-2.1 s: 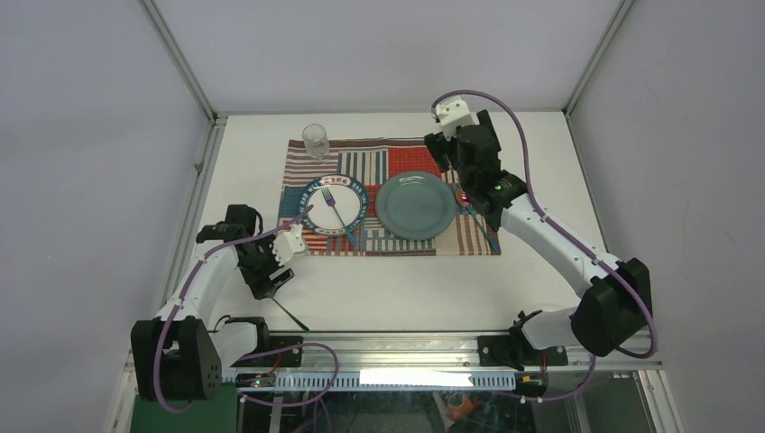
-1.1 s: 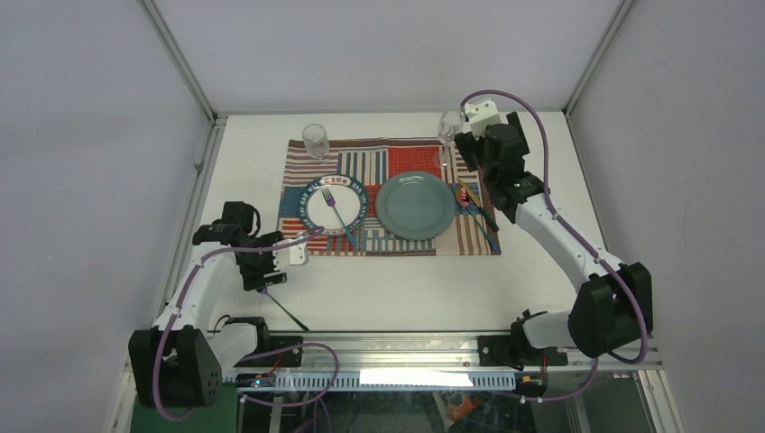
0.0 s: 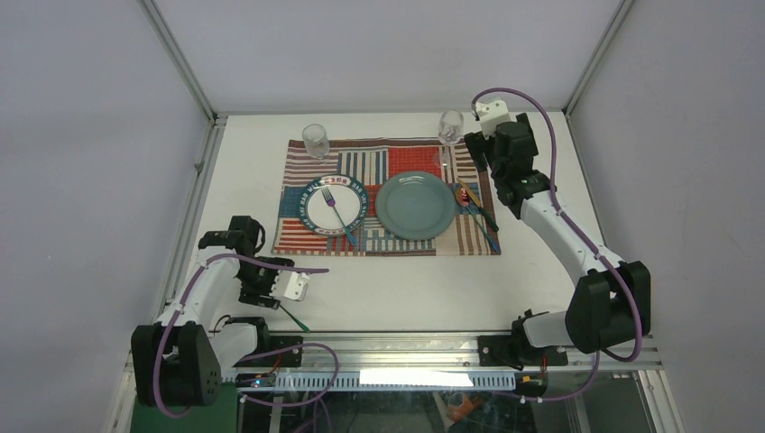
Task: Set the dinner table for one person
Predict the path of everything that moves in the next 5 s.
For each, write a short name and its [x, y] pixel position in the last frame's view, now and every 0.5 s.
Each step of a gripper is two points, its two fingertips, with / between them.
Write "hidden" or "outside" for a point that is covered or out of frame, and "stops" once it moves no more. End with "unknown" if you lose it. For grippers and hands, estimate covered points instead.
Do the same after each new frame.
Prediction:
iridescent fork with green handle: [282, 307] [282, 307] [283, 306] [283, 304] [285, 298] [288, 289] [288, 289] [288, 289] [290, 286] [290, 271] [289, 236]
robot's left gripper: [274, 279]/[266, 302] [276, 280]/[267, 301] [275, 280]/[270, 296] [273, 284]/[271, 292] [273, 287]/[272, 289] [274, 282]/[274, 282] [274, 268]/[272, 284] [283, 278]/[279, 293] [288, 280]/[285, 291] [286, 283]/[286, 284] [286, 234]/[287, 235]

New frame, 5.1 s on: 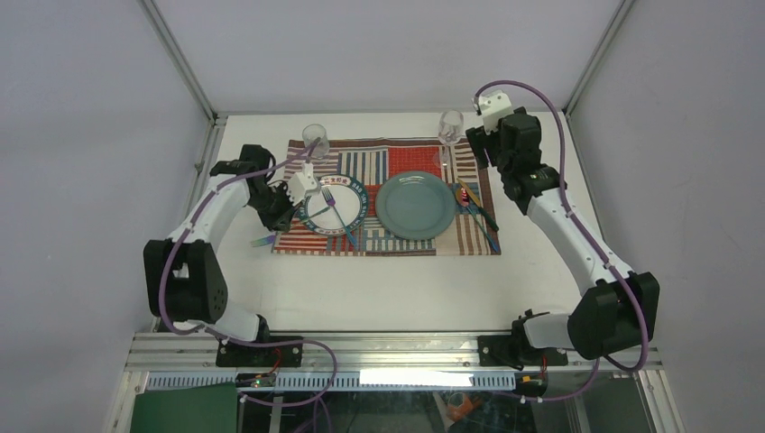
iridescent fork with green handle: [289, 226] [300, 188] [324, 188] [338, 188] [337, 188] [335, 189] stops
robot's left gripper: [289, 229]/[289, 230] [299, 192]/[300, 192] [316, 191]/[317, 192] [339, 194]/[340, 194] [335, 191]/[336, 191] [334, 193]/[335, 193] [334, 193]/[336, 193] [323, 159]/[325, 160] [264, 145]/[301, 163] [233, 166]/[273, 176] [236, 177]/[274, 184]
robot's right gripper: [484, 146]/[514, 133] [486, 149]/[516, 137] [486, 150]/[516, 138] [486, 151]/[515, 139] [484, 152]/[514, 140] [483, 151]/[512, 139] [478, 155]/[510, 141] [464, 173]/[495, 152] [417, 167]/[426, 134] [388, 204]/[375, 178] [379, 202]/[366, 180]

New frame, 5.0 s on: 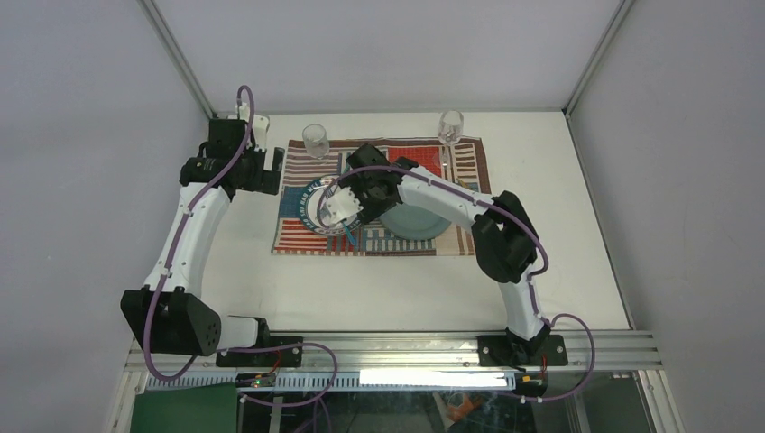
robot's left gripper: [236, 177]/[274, 184] [296, 189]/[317, 192] [334, 204]/[353, 211] [343, 210]/[358, 216] [354, 221]/[368, 226] [342, 229]/[357, 236] [317, 219]/[335, 226] [318, 215]/[331, 220] [323, 217]/[336, 221] stops
robot's right gripper: [379, 201]/[366, 179] [430, 176]/[439, 148] [445, 187]/[458, 160] [444, 188]/[458, 161] [446, 187]/[460, 160] [446, 192]/[460, 165] [447, 201]/[462, 174] [450, 207]/[465, 180] [452, 208]/[466, 181] stops

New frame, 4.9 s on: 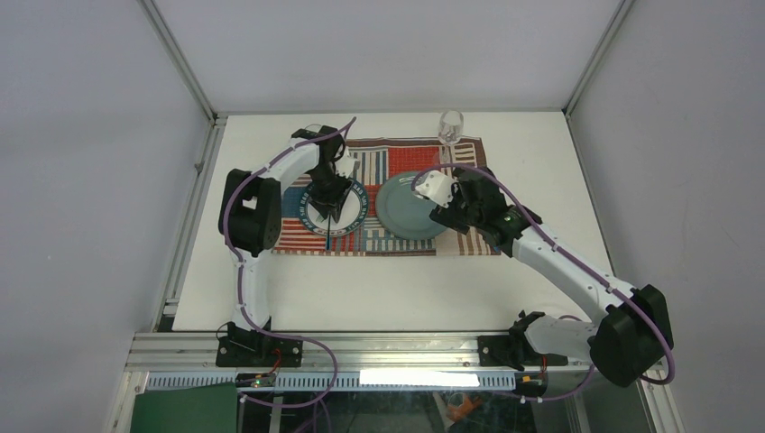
iridescent fork with blue handle: [329, 218] [332, 218] [332, 220] [310, 208] [279, 204] [281, 208] [291, 205] [303, 206] stops
robot's left gripper: [327, 217]/[338, 221] [329, 218]/[338, 221] [334, 221]/[335, 221] [327, 204]/[328, 204] [271, 207]/[271, 208] [282, 209]/[283, 209] [290, 200]/[290, 200] [305, 206]/[306, 207] [298, 205]/[306, 208] [296, 188]/[303, 190] [334, 197]/[339, 200]

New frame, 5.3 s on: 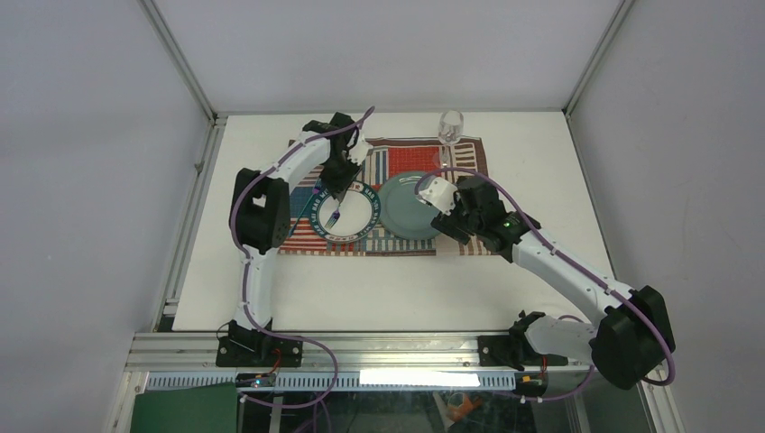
iridescent fork with green handle: [343, 197] [344, 198] [344, 198] [334, 199] [308, 210] [322, 215] [353, 213] stops
robot's left gripper: [337, 197]/[342, 200] [340, 195]/[346, 199] [344, 199]/[346, 201] [318, 209]/[319, 209] [305, 209]/[306, 209] [321, 218]/[321, 218] [346, 213]/[346, 214] [356, 186]/[353, 216] [341, 159]/[364, 176] [232, 146]/[271, 147] [220, 177]/[259, 173]
robot's right gripper: [456, 224]/[472, 198] [456, 225]/[473, 198] [456, 225]/[473, 198] [457, 228]/[473, 202] [455, 228]/[471, 202] [455, 230]/[471, 203] [457, 230]/[472, 204] [457, 230]/[473, 204] [438, 212]/[457, 183] [375, 203]/[388, 181] [363, 221]/[374, 203]

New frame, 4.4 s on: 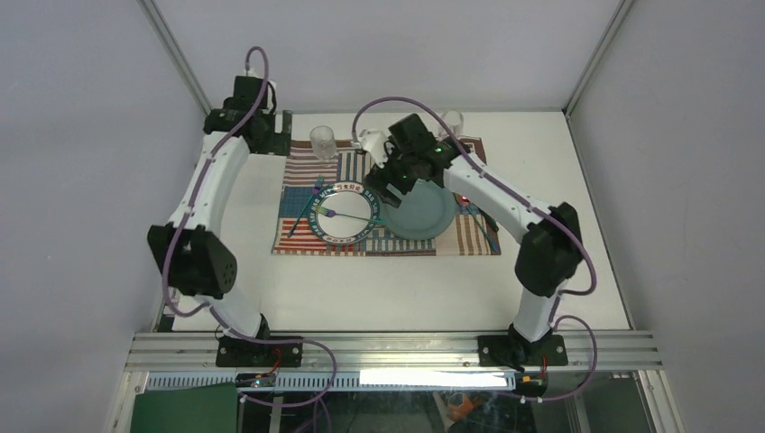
iridescent fork with green handle: [350, 216] [350, 216] [350, 216] [350, 216] [348, 218] [338, 219] [329, 203] [332, 204] stops
robot's left gripper: [244, 148]/[281, 151] [218, 175]/[258, 171] [227, 178]/[266, 174] [231, 183]/[269, 179] [233, 185]/[271, 181] [236, 187]/[273, 184] [238, 191]/[274, 188] [241, 191]/[277, 188] [244, 193]/[280, 189] [260, 183]/[295, 185] [233, 170]/[271, 176]
robot's right gripper: [383, 200]/[397, 175] [364, 222]/[375, 205] [361, 222]/[371, 207] [359, 230]/[367, 218] [364, 224]/[364, 224] [348, 233]/[348, 233] [337, 215]/[337, 215] [342, 212]/[342, 212] [324, 209]/[356, 213] [448, 139]/[485, 141] [492, 150]/[533, 149]

